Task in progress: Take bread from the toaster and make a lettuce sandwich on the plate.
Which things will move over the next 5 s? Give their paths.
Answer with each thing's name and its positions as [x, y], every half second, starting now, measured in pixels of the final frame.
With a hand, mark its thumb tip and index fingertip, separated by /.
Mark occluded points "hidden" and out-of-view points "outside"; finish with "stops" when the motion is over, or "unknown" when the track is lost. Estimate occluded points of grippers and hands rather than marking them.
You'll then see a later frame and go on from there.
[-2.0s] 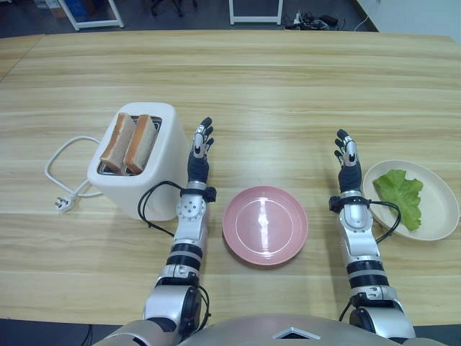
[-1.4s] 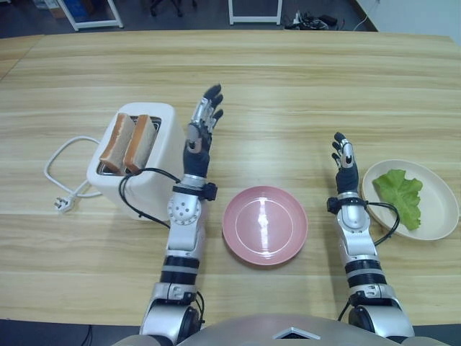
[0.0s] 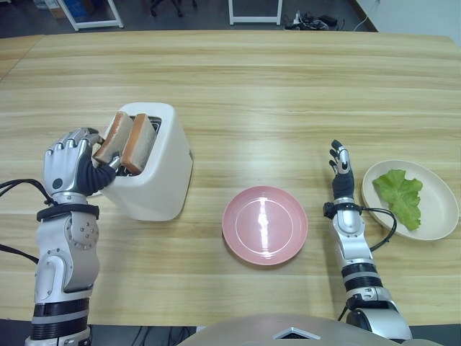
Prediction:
white bread slice: [117, 144] [107, 74] [279, 208] [277, 228] [267, 224] stops
green lettuce leaf: [400, 197] [400, 197] [400, 197] [400, 197] [400, 197] [400, 197] [405, 192] [365, 147] [279, 196] [262, 215] [262, 221]
cream plate: [411, 200] [411, 200] [411, 200] [411, 200] [411, 200] [411, 200] [418, 197] [422, 196] stops
left robot hand: [117, 155]/[102, 140] [85, 91]/[63, 70] [265, 192]/[262, 182] [261, 209]/[258, 183] [244, 189]/[232, 135] [227, 181]/[224, 139] [217, 176]/[219, 142] [213, 174]/[216, 144] [211, 172]/[216, 145] [214, 174]/[217, 148] [198, 165]/[188, 132]
right robot hand: [344, 152]/[334, 141] [341, 154]/[333, 142] [341, 155]/[332, 144] [342, 156]/[333, 145] [347, 161]/[342, 148] [368, 186]/[382, 165] [398, 197]/[409, 182] [367, 156]/[370, 143] [286, 207]/[280, 192] [269, 225]/[264, 203] [286, 220]/[281, 175]

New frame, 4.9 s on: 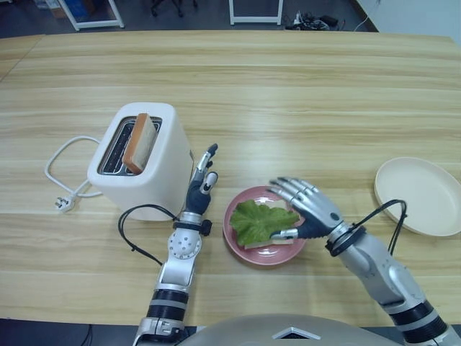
white bread slice: [267, 224] [267, 224] [267, 224] [267, 224] [267, 224] [267, 225] [267, 225] [261, 229] [246, 234] [260, 228] [264, 228]
white bread slice: [143, 148] [143, 148] [140, 145] [180, 105] [262, 185] [264, 199] [265, 213] [260, 222] [245, 229] [259, 222] [263, 221]
green lettuce leaf: [262, 221] [262, 221] [262, 221] [262, 221] [262, 221] [262, 222] [262, 224] [256, 226] [243, 231] [258, 225] [263, 224]
pink plate: [265, 225] [265, 225] [265, 225] [265, 225] [265, 225] [265, 226] [265, 227] [260, 230] [246, 234] [263, 226] [266, 226]
left robot hand: [215, 173]/[216, 144] [133, 134]/[73, 84] [144, 153]/[122, 139] [162, 130]/[138, 109] [246, 172]/[238, 161] [251, 185]/[244, 173] [255, 197]/[249, 185] [255, 203]/[248, 191] [253, 190]/[233, 138] [237, 195]/[216, 149] [219, 219]/[208, 190]
right robot hand: [272, 236]/[268, 189] [343, 158]/[334, 120] [359, 153]/[350, 116] [364, 151]/[356, 118] [368, 151]/[358, 123] [329, 197]/[319, 159] [290, 244]/[279, 196] [273, 269]/[260, 219] [264, 277]/[246, 229] [278, 270]/[264, 221] [307, 268]/[299, 234]

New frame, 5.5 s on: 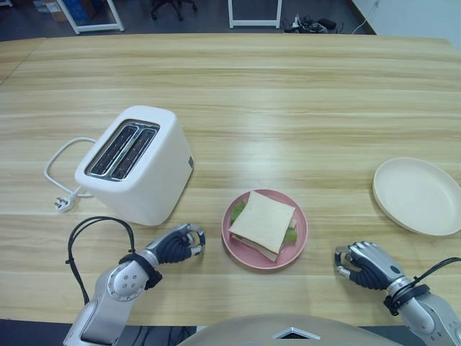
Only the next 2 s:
white bread slice: [263, 231] [272, 218] [265, 172] stops
white bread slice: [263, 222] [272, 209] [265, 164] stops
green lettuce leaf: [262, 226] [272, 214] [264, 169] stops
pink plate: [264, 228] [274, 217] [266, 172] stops
left robot hand: [202, 245]/[202, 234] [241, 255]/[243, 244] [256, 211]/[257, 201] [222, 190]/[230, 172] [201, 177]/[214, 154]
right robot hand: [339, 268]/[337, 254] [292, 272]/[288, 259] [281, 219]/[281, 209] [311, 200]/[312, 180] [328, 188]/[330, 162]

